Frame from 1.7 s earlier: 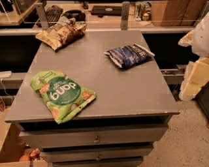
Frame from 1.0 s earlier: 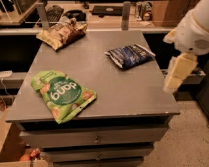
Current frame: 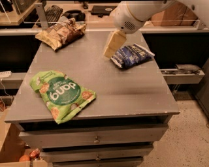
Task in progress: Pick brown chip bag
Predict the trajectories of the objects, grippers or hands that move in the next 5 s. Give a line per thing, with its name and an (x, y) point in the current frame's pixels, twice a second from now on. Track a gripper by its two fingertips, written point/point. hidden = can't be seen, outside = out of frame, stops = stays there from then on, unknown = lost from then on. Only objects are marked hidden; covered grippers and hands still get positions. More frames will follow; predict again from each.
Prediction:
brown chip bag: (61, 34) (61, 34) (61, 34) (61, 34) (61, 34) (61, 33) (61, 33) (60, 32) (58, 30) stops
robot gripper with yellow fingers: (106, 59)/(105, 54) (104, 58)/(103, 53) (93, 52)/(92, 47) (82, 46)/(81, 41) (68, 42)/(69, 37) (59, 41)/(60, 34) (57, 43)/(58, 35) (56, 44)/(57, 35) (58, 40)/(58, 35) stops

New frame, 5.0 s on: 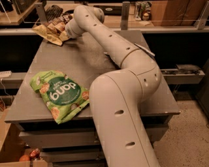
brown chip bag: (58, 29) (58, 29) (58, 29) (58, 30) (58, 31) (58, 31) (58, 31) (57, 31) (55, 29) (53, 27) (51, 27)
robot gripper with yellow fingers: (59, 39)/(58, 36) (59, 39)/(58, 36) (59, 39)/(58, 36) (57, 40)/(57, 35) (52, 40)/(54, 32) (51, 35)/(52, 28) (50, 36)/(51, 29) (50, 40)/(52, 32) (52, 38)/(53, 32) (52, 33)/(53, 30) (50, 25)/(51, 22)

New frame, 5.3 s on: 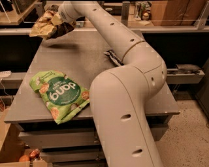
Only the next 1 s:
brown chip bag: (53, 25) (54, 21) (57, 18)
robot gripper with yellow fingers: (51, 23)/(52, 20) (54, 17)/(55, 15) (59, 12)/(60, 9)

